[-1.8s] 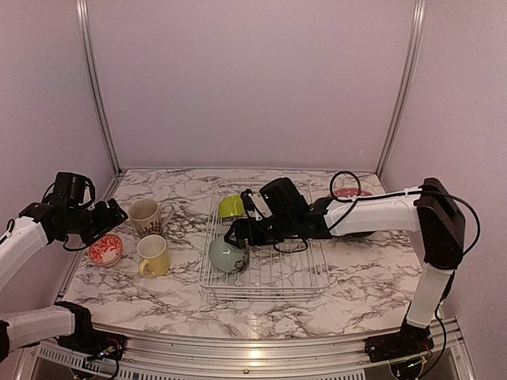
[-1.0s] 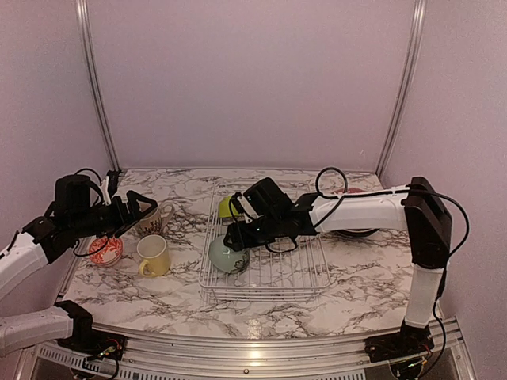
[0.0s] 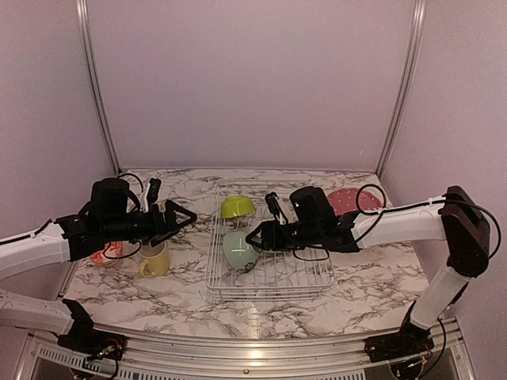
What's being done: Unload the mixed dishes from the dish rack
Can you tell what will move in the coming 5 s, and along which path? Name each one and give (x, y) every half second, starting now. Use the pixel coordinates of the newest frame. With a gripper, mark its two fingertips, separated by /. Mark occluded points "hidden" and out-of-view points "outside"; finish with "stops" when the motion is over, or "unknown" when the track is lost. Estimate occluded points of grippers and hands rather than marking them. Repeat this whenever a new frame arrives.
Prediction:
pale green ceramic bowl: (242, 251) (246, 242) (249, 239) (248, 245) (222, 230) (153, 252) (113, 272) (109, 279) (109, 285) (100, 265) (96, 247)
robot's left gripper: (179, 230)/(196, 217) (215, 232)/(230, 220) (245, 237)/(251, 225) (251, 235)/(251, 233) (237, 221)/(239, 220) (169, 244)/(172, 244) (128, 267)/(132, 266) (128, 269)/(132, 268) (126, 277)/(129, 276) (107, 249)/(110, 248) (111, 246)/(114, 245)
robot's right gripper: (248, 238)/(260, 240) (255, 223)/(265, 227) (255, 221)/(265, 225) (257, 214)/(264, 217) (263, 212)/(271, 215) (264, 217)/(272, 220) stops

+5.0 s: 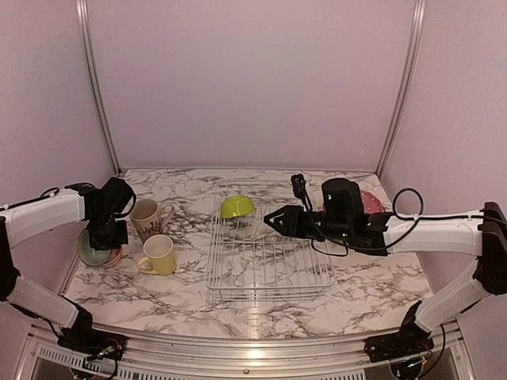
robot's left gripper: (111, 246)/(114, 245) (106, 244)/(120, 243) (102, 227)/(126, 220) (123, 217)/(144, 205) (136, 214)/(155, 204) (138, 216)/(158, 207) (139, 216)/(159, 208) stops
robot's right gripper: (265, 219)/(274, 221) (265, 219)/(274, 221) (261, 223)/(274, 224) (246, 215)/(265, 207) (246, 221)/(256, 199) (245, 218)/(251, 196) (246, 215)/(252, 193) (245, 215)/(249, 193) (246, 217)/(250, 196) (241, 211)/(246, 194) (241, 210)/(245, 196)

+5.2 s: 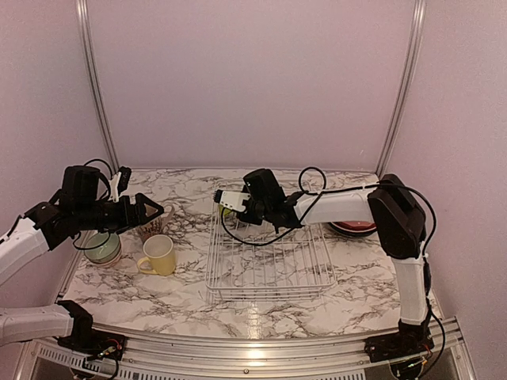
lime green bowl: (234, 203) (233, 200) (234, 202) (238, 195) (236, 197) (233, 209) (239, 211) (243, 211) (229, 199) (198, 172) (140, 189)
robot's left gripper: (143, 218)/(163, 210) (143, 218)/(163, 210) (143, 220)/(163, 211) (144, 221)/(163, 212) (150, 222)/(169, 211) (179, 225)/(201, 217) (206, 212)/(231, 211) (219, 208)/(227, 208) (217, 210)/(220, 211) (176, 174)/(178, 174) (77, 187)/(79, 186)
robot's right gripper: (240, 210)/(244, 194) (235, 204)/(237, 192) (235, 194)/(235, 191) (245, 189)/(245, 188) (251, 161)/(251, 160) (249, 196)/(249, 196) (257, 203)/(257, 203) (264, 203)/(264, 203) (256, 201)/(271, 197) (276, 185)/(305, 179) (282, 187)/(313, 182)

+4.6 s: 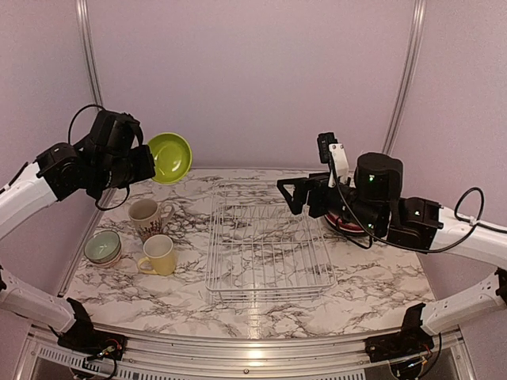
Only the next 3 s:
lime green bowl: (168, 158) (130, 200) (103, 232) (103, 236) (101, 243) stops
robot's left gripper: (147, 164)/(149, 163) (72, 205)/(74, 204) (90, 249)/(92, 247) (88, 249)/(93, 242) (82, 240)/(100, 217) (91, 158)/(109, 142) (56, 130)/(69, 120)
robot's right gripper: (279, 183)/(309, 178) (282, 187)/(313, 182) (282, 189)/(314, 184) (285, 190)/(317, 185) (313, 181)/(346, 180) (373, 160)/(404, 167) (421, 139)/(447, 148)

